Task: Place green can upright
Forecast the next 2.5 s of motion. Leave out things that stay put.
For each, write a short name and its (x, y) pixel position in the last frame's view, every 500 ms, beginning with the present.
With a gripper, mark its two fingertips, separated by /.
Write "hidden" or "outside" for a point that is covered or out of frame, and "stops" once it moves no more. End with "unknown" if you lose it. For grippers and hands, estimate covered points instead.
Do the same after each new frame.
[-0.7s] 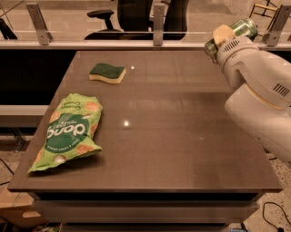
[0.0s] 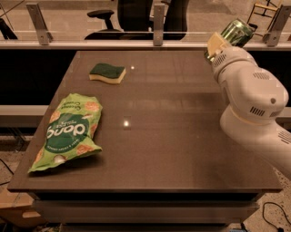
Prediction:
green soda can: (229, 42) (227, 44) (222, 48) (216, 56) (211, 60) (209, 61)
robot gripper: (214, 36)/(236, 50) (212, 40)/(238, 51) (206, 45)/(236, 53) (201, 53)/(230, 58) (196, 58)/(226, 62) (194, 59)/(224, 62)

